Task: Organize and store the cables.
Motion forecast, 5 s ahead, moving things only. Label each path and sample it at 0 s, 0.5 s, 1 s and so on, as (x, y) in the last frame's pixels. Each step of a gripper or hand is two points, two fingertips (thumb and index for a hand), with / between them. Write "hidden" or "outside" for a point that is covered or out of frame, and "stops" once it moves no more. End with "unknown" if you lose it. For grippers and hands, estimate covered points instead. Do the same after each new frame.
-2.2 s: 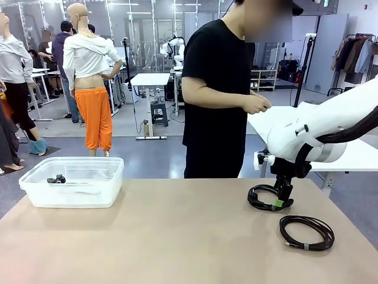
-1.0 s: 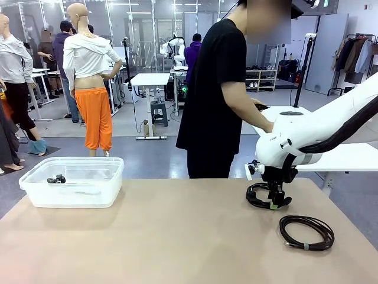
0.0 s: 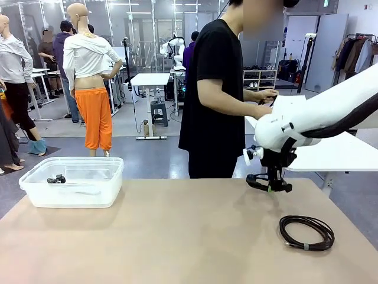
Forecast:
coiled black power cord: (269, 182) (255, 174) (218, 183) (193, 199) (186, 206) stops
coiled black USB extension cable: (267, 102) hidden hidden (227, 101) (206, 99) (199, 102) (205, 100) (213, 96) (213, 97) (210, 100) (208, 103)
hand on the left: (272, 108)/(276, 112) (269, 83)/(273, 88) (259, 91)/(262, 95) (232, 96)/(233, 101) (207, 94)/(208, 99) (199, 96)/(200, 101) (205, 93)/(207, 96) (216, 88)/(220, 89) (217, 88)/(221, 90) (212, 92)/(215, 96) (207, 97)/(210, 103)
hand on the right: (272, 98)/(278, 93) (270, 83)/(275, 85) (255, 89)/(261, 93) (233, 96)/(233, 102) (209, 93)/(209, 99) (201, 95)/(201, 100) (206, 95)/(205, 102) (215, 95)/(213, 103) (215, 95)/(214, 104) (212, 96)/(211, 104) (209, 97)/(209, 104)
robot's left gripper: outside outside outside outside outside outside outside outside (56, 202)/(67, 180) (118, 193)/(119, 172) (147, 193)/(143, 174)
robot's right gripper: (270, 192)/(271, 195) (255, 180)/(256, 183) (219, 190)/(220, 193) (196, 206)/(196, 209) (188, 216)/(189, 219) (187, 209)/(189, 223) (192, 200)/(194, 216) (222, 188)/(221, 203) (273, 190)/(269, 207) (311, 192)/(306, 211) (348, 192)/(340, 209)

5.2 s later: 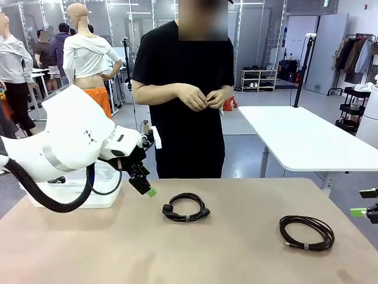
coiled black power cord: (186, 208) (186, 208) (186, 208) (186, 208) (186, 208) (186, 208) (186, 208) (186, 208) (186, 207) (185, 205) (181, 185)
coiled black USB extension cable: (207, 104) (207, 104) (208, 105) (209, 105) (209, 106) (210, 107) (211, 108) (213, 109) (214, 110) stops
hand on the left: (205, 99)/(207, 105) (206, 98)/(208, 104) (207, 99)/(209, 106) (208, 99)/(210, 106) (209, 99)/(211, 104) (210, 101)/(211, 106) (211, 103)/(213, 108) (211, 103)/(213, 108) (212, 104)/(214, 111) (214, 106)/(217, 112) (214, 107)/(216, 112)
hand on the right: (207, 98)/(208, 104) (207, 98)/(207, 105) (208, 98)/(209, 105) (209, 99)/(210, 104) (210, 99)/(211, 105) (211, 101)/(211, 106) (212, 102)/(213, 108) (213, 103)/(213, 109) (214, 105)/(215, 112) (217, 107)/(217, 113) (217, 108)/(216, 114)
robot's left gripper: (155, 194)/(149, 175) (160, 198)/(154, 179) (160, 197)/(154, 178) (163, 202)/(158, 183) (178, 207)/(176, 189) (188, 212)/(186, 195) (191, 218)/(188, 202) (189, 223)/(187, 208) (188, 223)/(186, 213) (187, 220)/(187, 217) (181, 199)/(182, 196)

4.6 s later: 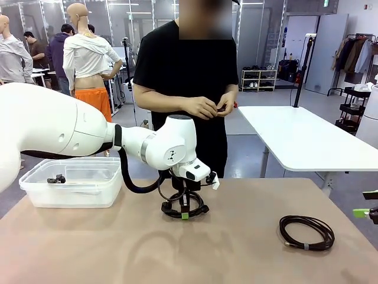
coiled black power cord: (185, 205) (181, 184) (180, 180) (175, 177) (152, 165) (110, 154) (87, 163) (84, 172) (83, 181) stops
hand on the left: (215, 106)/(217, 112) (213, 107)/(216, 112) (211, 106)/(213, 111) (211, 106)/(213, 110) (211, 107)/(212, 111) (212, 107)/(214, 111) (210, 108)/(212, 112) (209, 110)/(212, 115) stops
robot's left gripper: (187, 219)/(186, 216) (180, 194)/(180, 191) (180, 193)/(180, 190) (178, 193)/(179, 190) (147, 175)/(149, 173) (103, 164)/(105, 161) (82, 172)/(84, 169) (78, 181)/(81, 178) (75, 179)/(83, 167) (70, 176)/(80, 162) (69, 179)/(78, 165)

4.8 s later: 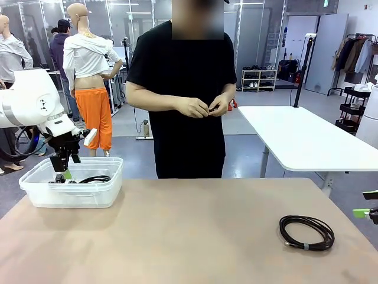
coiled black USB extension cable: (211, 111) (215, 112) (220, 121) (214, 152) (195, 192) (190, 213) stops
hand on the left: (207, 108)/(209, 114) (208, 110)/(209, 117) (213, 117)/(211, 125) (209, 143)/(202, 151) (190, 182)/(183, 185) (182, 197)/(175, 200) (175, 190)/(168, 194) (167, 182)/(161, 188) (163, 176)/(157, 181) (161, 170)/(157, 174) (159, 166)/(157, 168)
hand on the right: (210, 108)/(210, 114) (219, 108)/(221, 112) (227, 116)/(231, 120) (233, 140)/(235, 144) (237, 157)/(235, 162) (240, 160)/(241, 165) (241, 163)/(242, 168) (241, 166)/(243, 170) (238, 167)/(240, 171) (232, 167)/(233, 171) (223, 167)/(224, 171)
robot's left gripper: (69, 178)/(79, 164) (69, 179)/(78, 165) (69, 179)/(78, 165) (69, 179)/(78, 165) (68, 179)/(78, 164) (47, 174)/(57, 160) (2, 176)/(6, 161) outside outside (1, 192)/outside (38, 179)/(30, 163)

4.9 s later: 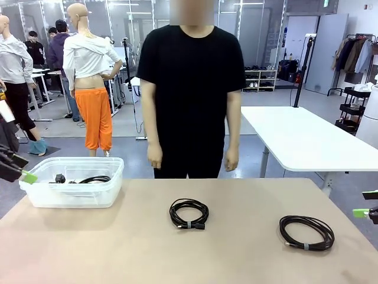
hand on the left: (159, 166)/(157, 168) outside outside outside outside outside outside outside outside outside (146, 167)/(142, 172)
hand on the right: (227, 166)/(228, 170) (205, 168)/(207, 172) (190, 170)/(192, 174) (198, 170)/(199, 174) (206, 170)/(207, 174) (209, 170)/(210, 174) (208, 169)/(209, 174) (206, 169)/(208, 173) stops
robot's left gripper: (32, 180)/(25, 165) (79, 190)/(73, 163) (138, 205)/(141, 176) (147, 208)/(151, 179) (147, 212)/(151, 184) (167, 230)/(165, 205) (184, 230)/(180, 209) (189, 230)/(187, 209) (190, 233)/(189, 218) (190, 231)/(189, 223) (190, 228)/(190, 224)

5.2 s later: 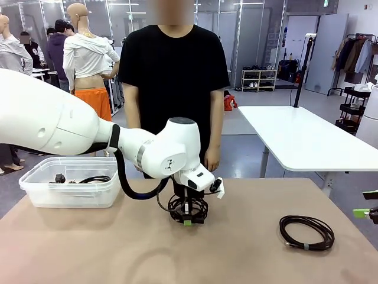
coiled black USB extension cable: (188, 209) (171, 184) (164, 186) (149, 173) (133, 160) (105, 155) (84, 155) (77, 163) (78, 174) stops
robot's left gripper: (189, 224)/(189, 220) (167, 198)/(168, 194) (158, 201)/(160, 197) (160, 200)/(162, 196) (134, 177)/(136, 173) (96, 164)/(98, 160) (75, 167)/(78, 164) (72, 178)/(74, 175) (69, 177)/(77, 166) (68, 175)/(76, 162) (66, 174)/(74, 161)

